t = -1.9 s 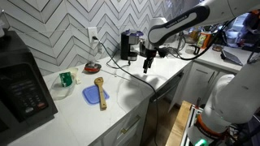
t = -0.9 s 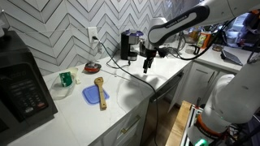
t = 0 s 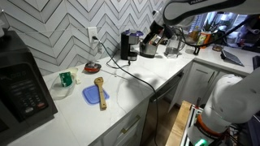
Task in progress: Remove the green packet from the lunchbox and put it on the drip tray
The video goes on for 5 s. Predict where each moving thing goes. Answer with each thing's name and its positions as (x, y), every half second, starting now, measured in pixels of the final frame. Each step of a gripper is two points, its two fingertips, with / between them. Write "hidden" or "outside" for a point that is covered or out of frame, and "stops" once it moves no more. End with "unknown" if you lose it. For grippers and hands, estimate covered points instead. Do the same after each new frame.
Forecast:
gripper: (147, 43)/(142, 47) (125, 45)/(123, 52) (124, 45)/(122, 53) (101, 42)/(99, 51) (83, 50)/(85, 58) (81, 52)/(82, 59) (76, 61)/(75, 67) (72, 68)/(71, 71) (73, 70)/(71, 73) (74, 72)/(72, 75) (72, 72)/(70, 75)

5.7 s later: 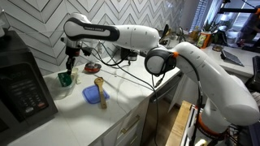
green packet: (65, 79) (66, 71) (66, 62) (71, 60) (77, 60) (82, 60) (88, 60) (94, 60) (102, 60) (124, 56) (141, 54)
gripper: (70, 74)/(70, 74) (67, 59)/(67, 60) (73, 56)/(73, 56) (71, 56)/(70, 56) (79, 55)/(79, 55) (89, 54)/(88, 54) (98, 57)/(97, 57) (102, 58)/(101, 58) (107, 54)/(106, 54) (128, 46)/(128, 46) (151, 53)/(150, 52)

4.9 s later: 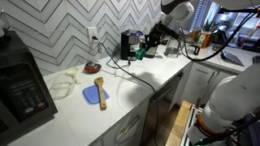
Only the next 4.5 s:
green packet: (141, 54) (142, 53) (143, 52) (143, 52) (142, 52) (138, 51) (135, 51) (135, 52) (134, 53) (134, 54)
gripper: (147, 51)/(146, 51) (151, 53)/(151, 52) (148, 52)/(147, 51) (145, 50)/(145, 49) (146, 50)/(145, 50) (141, 49)/(141, 49) (138, 48)/(137, 48) (134, 50)/(134, 50) (134, 53)/(131, 51) (140, 57)/(133, 52)

